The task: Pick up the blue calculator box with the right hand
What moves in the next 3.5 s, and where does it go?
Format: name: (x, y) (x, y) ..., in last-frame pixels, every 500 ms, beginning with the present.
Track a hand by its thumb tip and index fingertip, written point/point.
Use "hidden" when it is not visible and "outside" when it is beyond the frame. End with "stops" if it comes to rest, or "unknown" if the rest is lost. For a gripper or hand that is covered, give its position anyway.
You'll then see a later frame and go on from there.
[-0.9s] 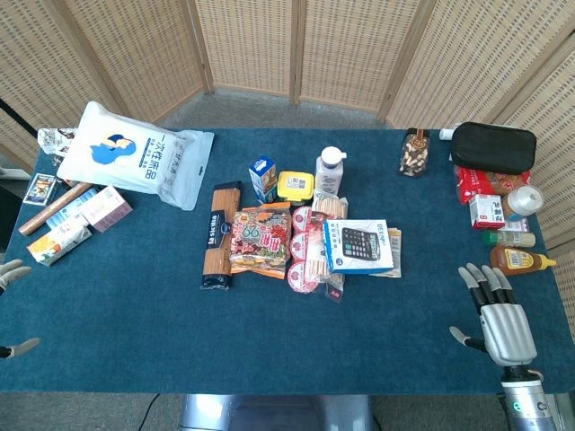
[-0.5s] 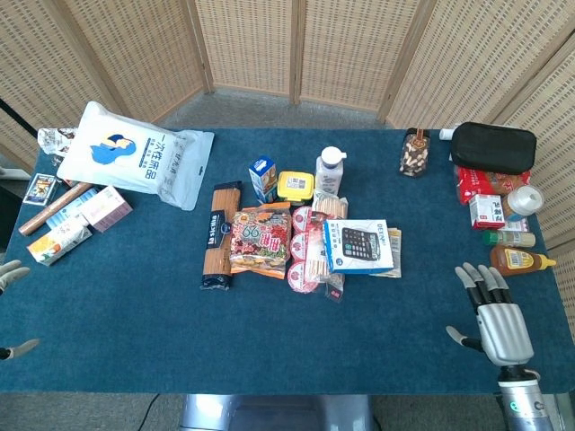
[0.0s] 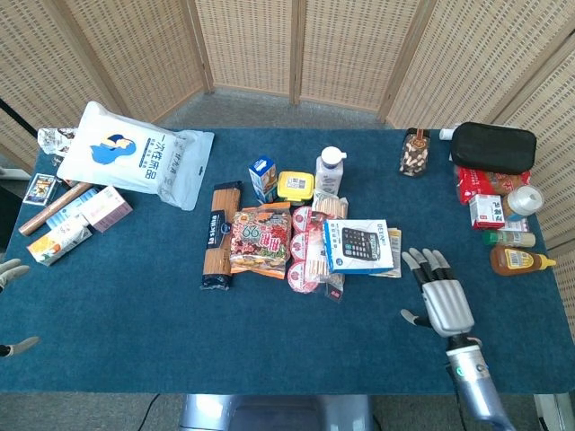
blue and white calculator box: (358, 246) (358, 246) (358, 246) (359, 245) (360, 244) (362, 238) (366, 237) (370, 235)
flat cream and yellow packet: (385, 252) (385, 252) (385, 252) (385, 252) (385, 252) (385, 253) (383, 260) (382, 271)
right robot hand: (402, 311)/(402, 253) (365, 294)/(368, 238) (349, 282)/(352, 227) (348, 274)/(352, 220) (349, 271)/(352, 216) (349, 263)/(356, 223) (354, 257)/(364, 227) (363, 253)/(375, 225)

